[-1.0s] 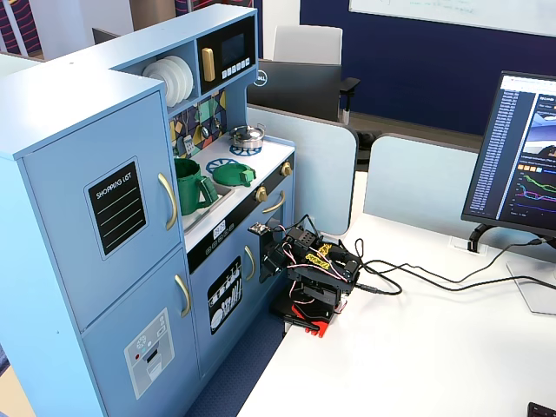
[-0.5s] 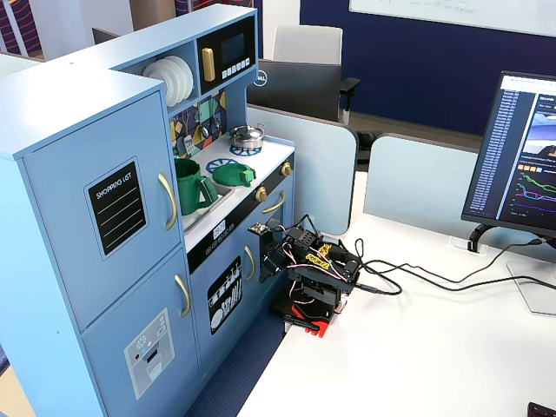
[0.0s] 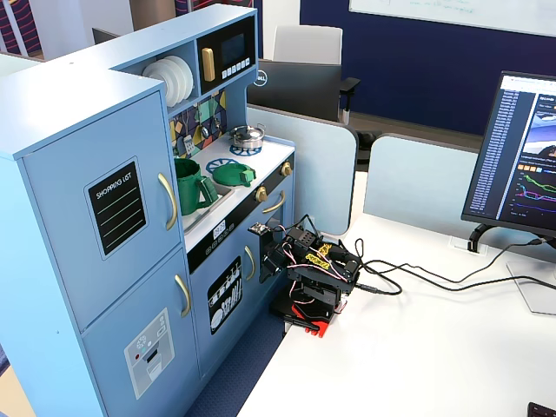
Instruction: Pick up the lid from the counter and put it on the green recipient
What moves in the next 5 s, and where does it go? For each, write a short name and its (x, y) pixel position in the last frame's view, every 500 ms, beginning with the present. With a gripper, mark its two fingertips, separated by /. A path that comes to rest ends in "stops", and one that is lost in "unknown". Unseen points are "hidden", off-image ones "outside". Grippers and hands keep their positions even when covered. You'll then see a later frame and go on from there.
green lid: (233, 175) (233, 175) (233, 175) (233, 175) (233, 175) (233, 175) (233, 174) (230, 168) (200, 146) (183, 159) (184, 163)
black robot gripper: (261, 282)/(264, 279) (261, 282)/(264, 279) (259, 254)/(263, 251) (258, 226)/(262, 222) (252, 200)/(259, 196) (233, 187)/(251, 179) (233, 180)/(252, 171) (237, 166)/(246, 164) (212, 145)/(221, 140) (191, 154)/(201, 148) (190, 158)/(200, 151)

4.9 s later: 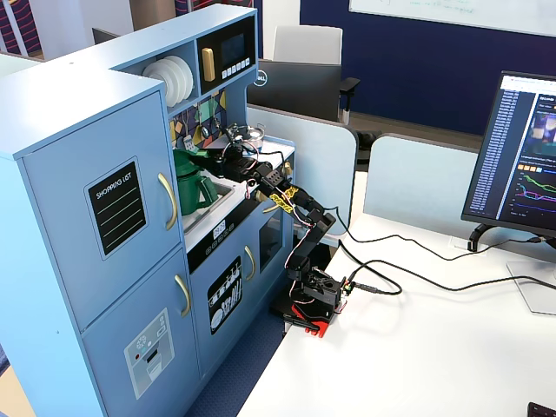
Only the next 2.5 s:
black robot gripper: (189, 157)/(200, 150) (191, 162)/(201, 154) (190, 167)/(206, 155) (201, 171)/(222, 153) (226, 217)/(240, 205) (252, 264)/(259, 258)

